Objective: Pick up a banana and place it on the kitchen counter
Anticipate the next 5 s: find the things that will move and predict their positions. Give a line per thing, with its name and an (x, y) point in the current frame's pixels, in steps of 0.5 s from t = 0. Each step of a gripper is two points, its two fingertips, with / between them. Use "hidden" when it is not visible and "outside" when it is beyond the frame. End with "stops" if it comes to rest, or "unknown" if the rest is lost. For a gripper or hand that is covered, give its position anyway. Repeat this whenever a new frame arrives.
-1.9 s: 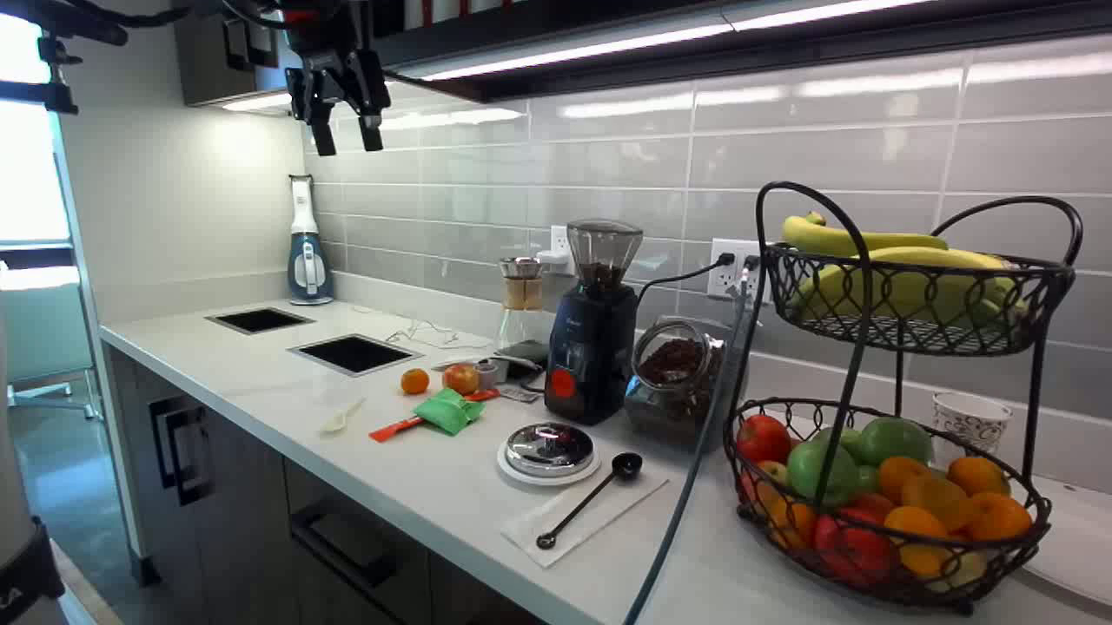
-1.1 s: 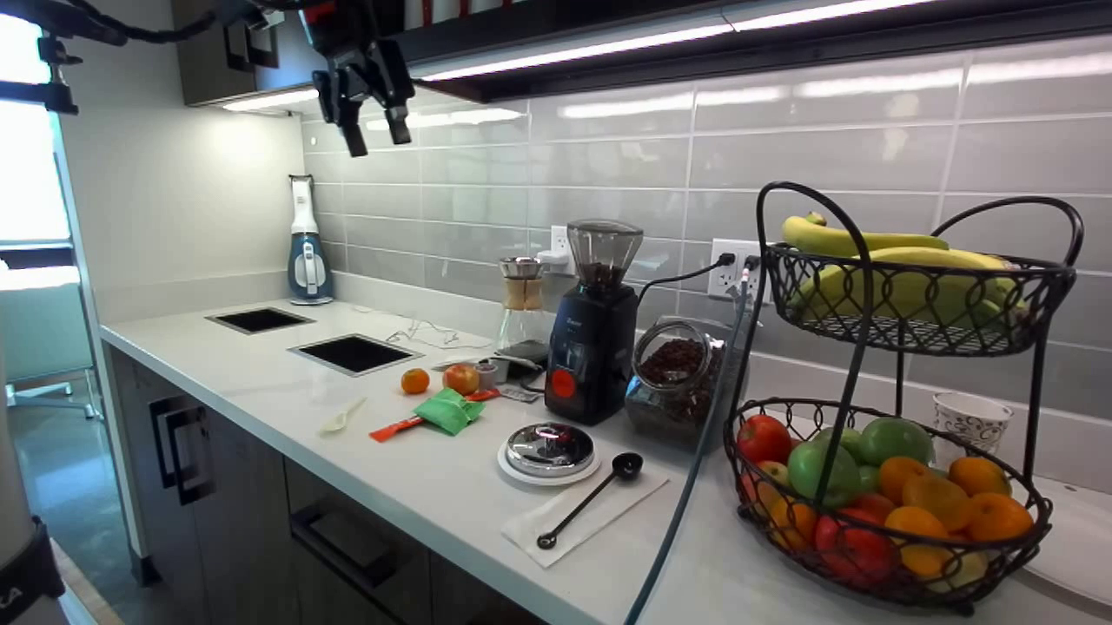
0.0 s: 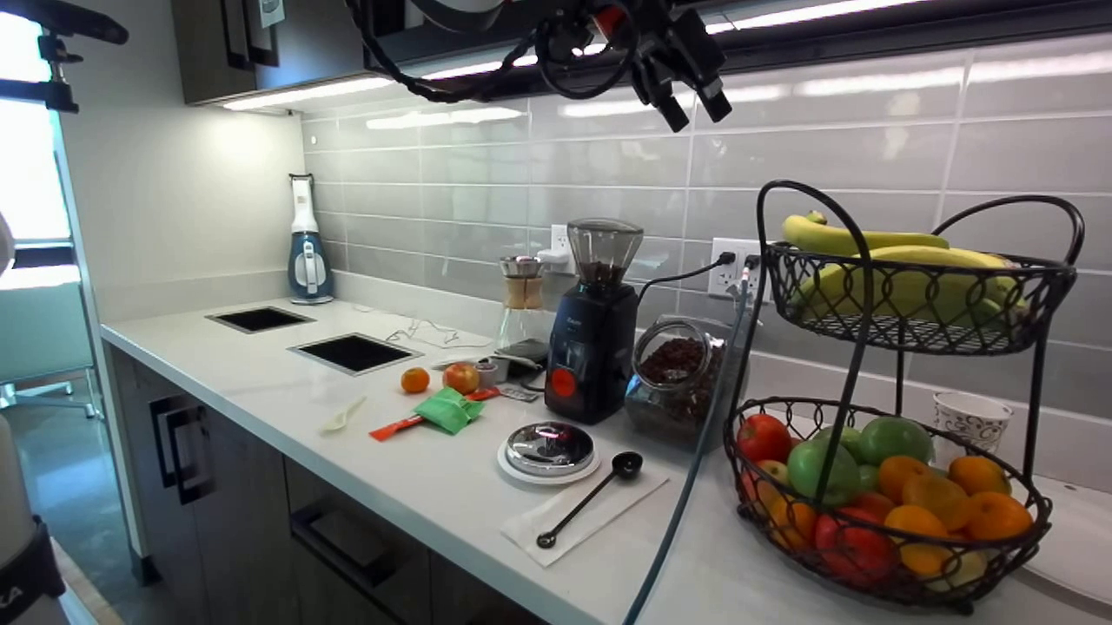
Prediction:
gripper: (723, 116)/(684, 128) (768, 99)/(730, 119) (817, 156)/(769, 162) (824, 162)/(773, 159) (825, 161)/(774, 158) (853, 164)/(803, 163) (861, 206)/(831, 198) (853, 221)/(833, 206) (851, 238)/(834, 222) (848, 248)/(832, 233) (855, 254)/(845, 245)

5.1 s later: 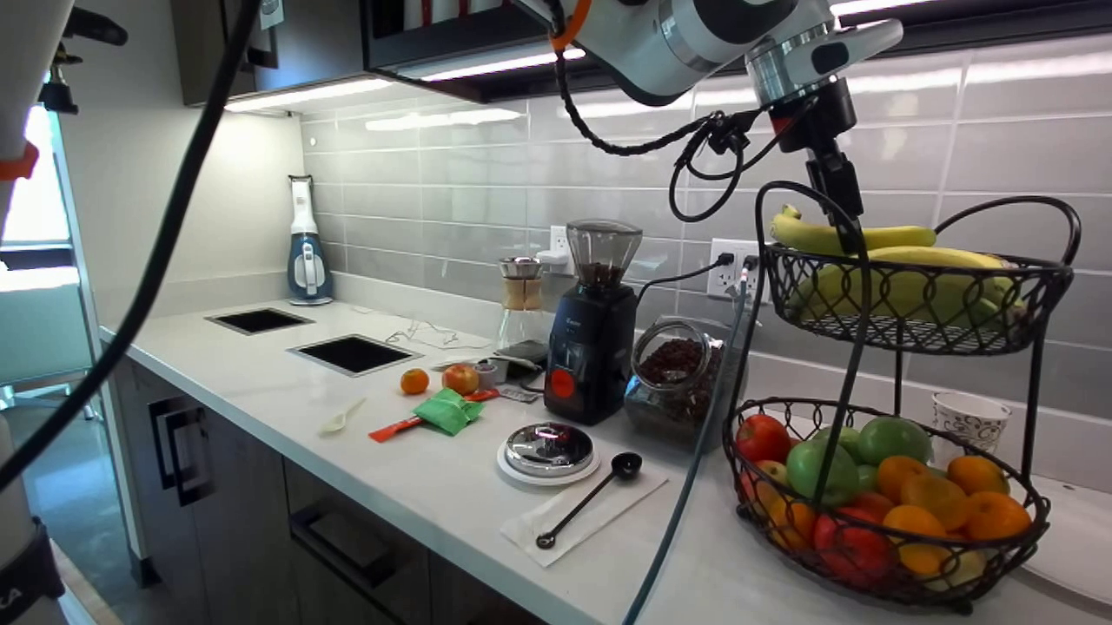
yellow banana: (850, 234) (845, 215) (822, 179) (756, 163) (688, 166) (642, 170) (607, 170) (542, 197) (512, 231) (496, 252) (490, 262)
gripper: (858, 250)/(850, 242) (853, 229)/(847, 220) (836, 196)/(825, 187) (782, 182)/(766, 173) (715, 184)/(694, 177) (705, 189)/(684, 183) (667, 197)/(643, 190) (599, 226)/(571, 217) (553, 284)/(525, 275) stops

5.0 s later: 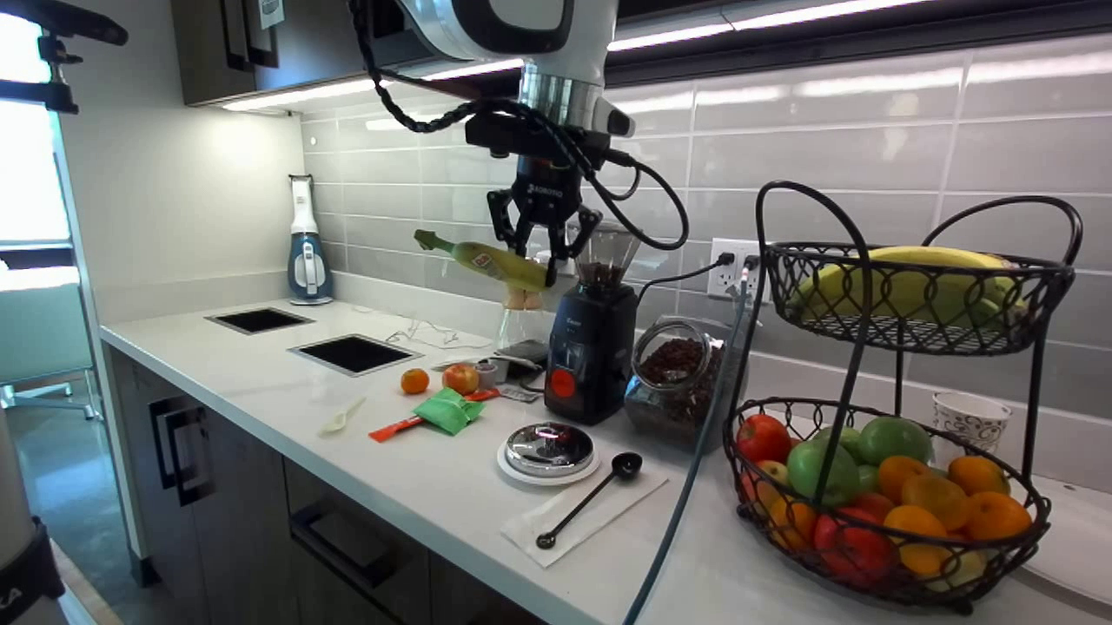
yellow banana: (490, 262) (459, 300) (442, 329) (426, 357) (412, 387) (413, 423) (421, 445) (417, 465) (415, 475) stops
gripper: (549, 286)/(521, 279) (515, 316)/(488, 310) (478, 340)/(452, 334) (467, 360)/(441, 355) (459, 391)/(433, 387) (465, 426)/(439, 423) (477, 444)/(451, 442) (470, 459)/(444, 456) (487, 454)/(432, 447) (489, 440)/(432, 429) (488, 423)/(432, 411)

